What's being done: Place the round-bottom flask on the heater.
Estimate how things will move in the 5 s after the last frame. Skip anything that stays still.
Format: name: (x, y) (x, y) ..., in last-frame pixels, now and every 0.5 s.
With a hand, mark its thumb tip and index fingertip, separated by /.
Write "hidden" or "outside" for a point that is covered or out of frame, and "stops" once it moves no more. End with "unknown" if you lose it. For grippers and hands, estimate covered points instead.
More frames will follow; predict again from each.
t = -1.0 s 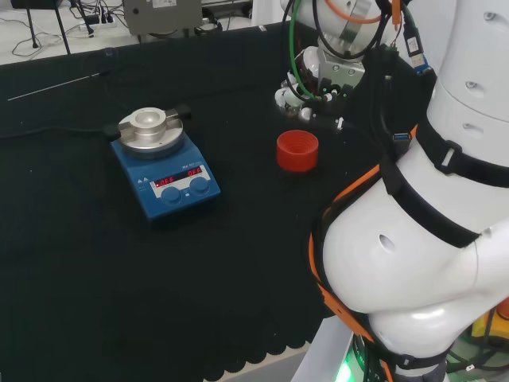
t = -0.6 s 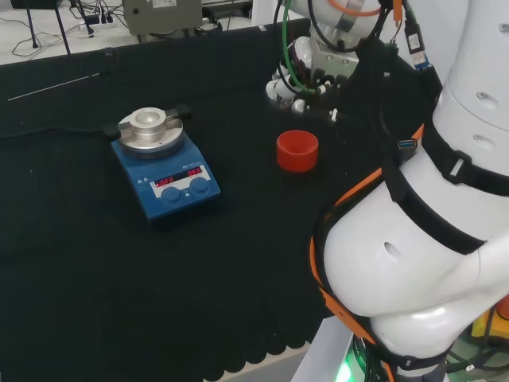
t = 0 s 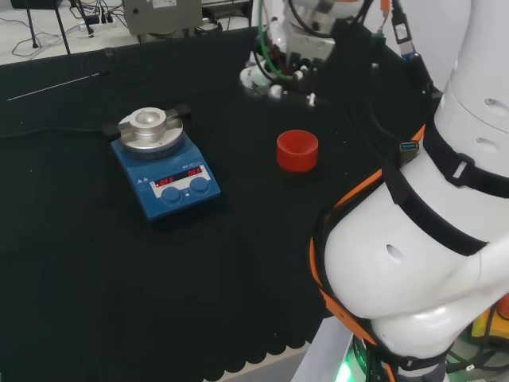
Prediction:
small glass round-bottom flask: (254, 84) (223, 85) (204, 85) (186, 84) (168, 88) (153, 92) (147, 96) (141, 101) (141, 105) (143, 110) (144, 111)
five-fingered robot hand: (254, 80)/(251, 68) (223, 80)/(220, 68) (204, 80)/(201, 67) (186, 79)/(182, 67) (168, 82)/(163, 70) (154, 85)/(148, 73) (148, 90)/(142, 78) (142, 94)/(136, 83) (143, 97)/(136, 86) (145, 100)/(138, 89) (145, 101)/(138, 91)

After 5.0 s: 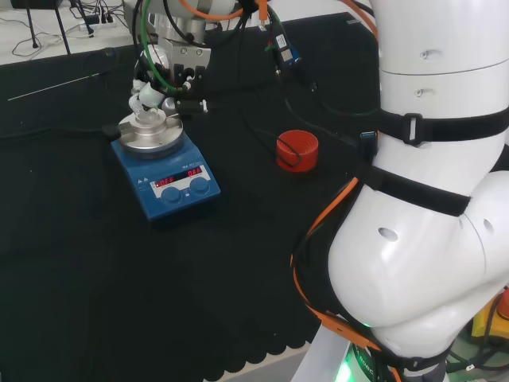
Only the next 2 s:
five-fingered robot hand: (145, 101)/(138, 91) (144, 102)/(136, 92) (144, 101)/(137, 88) (146, 99)/(140, 79) (148, 96)/(142, 69)

